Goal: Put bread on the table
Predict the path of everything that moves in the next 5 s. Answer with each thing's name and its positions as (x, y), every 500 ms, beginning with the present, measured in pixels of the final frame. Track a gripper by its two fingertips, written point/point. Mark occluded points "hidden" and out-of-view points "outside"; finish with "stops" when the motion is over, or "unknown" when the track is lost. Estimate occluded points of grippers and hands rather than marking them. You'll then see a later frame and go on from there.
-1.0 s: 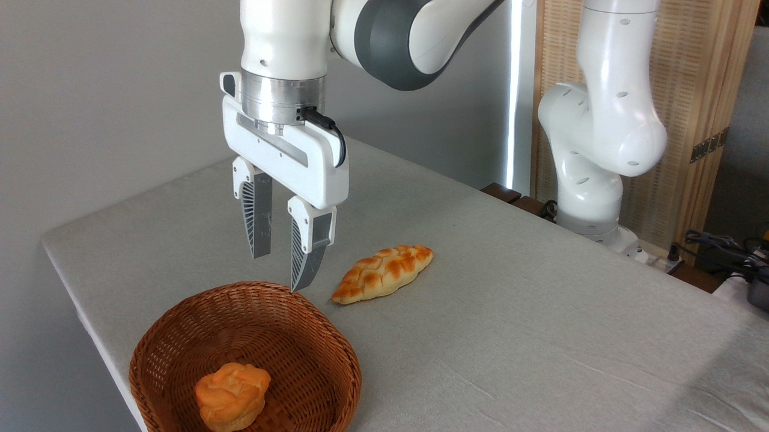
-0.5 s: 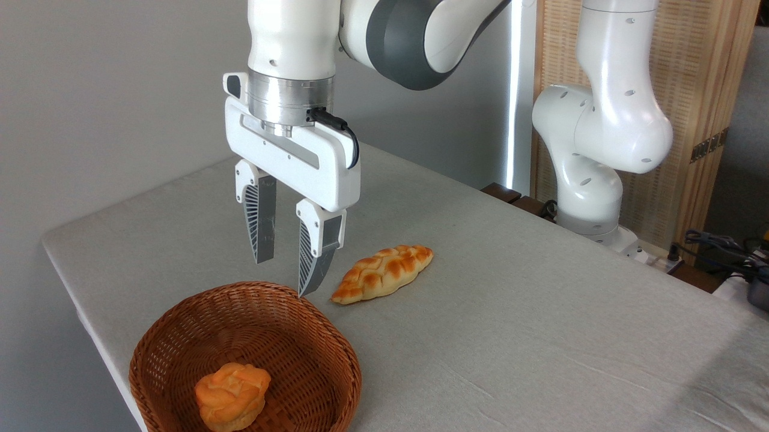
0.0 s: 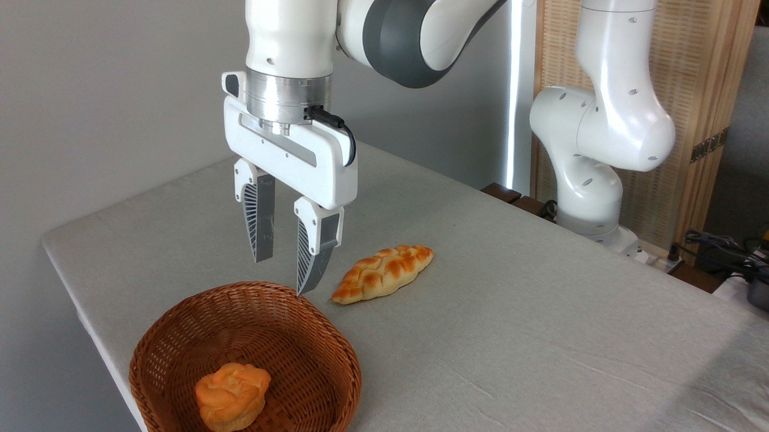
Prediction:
round orange bread roll: (232, 397) (232, 397) (232, 397) (232, 397) (232, 397) (230, 397) (228, 397) (224, 391) (216, 374) (279, 301) (362, 275)
robot gripper: (262, 262)/(303, 294) (246, 265)/(288, 301) (211, 325)/(251, 364) (202, 361)/(240, 402) (208, 372)/(244, 412) (212, 377)/(245, 415) (216, 381)/(246, 416) (216, 377)/(243, 409) (209, 362)/(233, 389) (269, 290)/(297, 313) (353, 265)/(383, 286)

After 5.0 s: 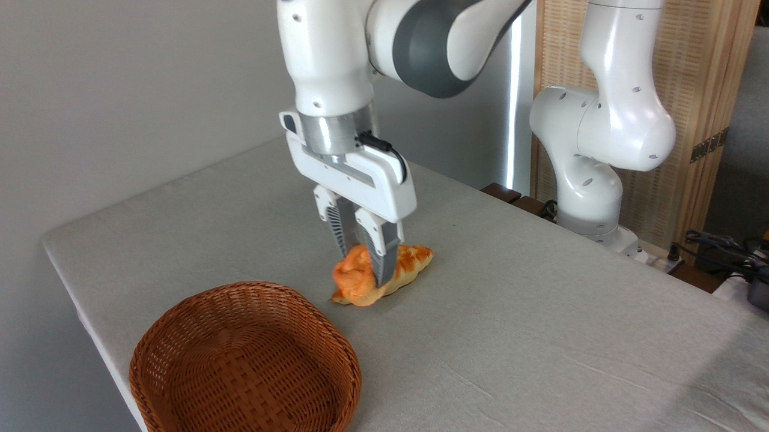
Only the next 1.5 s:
round orange bread roll: (362, 275) (380, 294) (386, 300) (389, 307)
robot gripper: (353, 265)/(383, 286) (374, 288)/(401, 306) (344, 272)/(381, 302) (282, 232)/(321, 265)

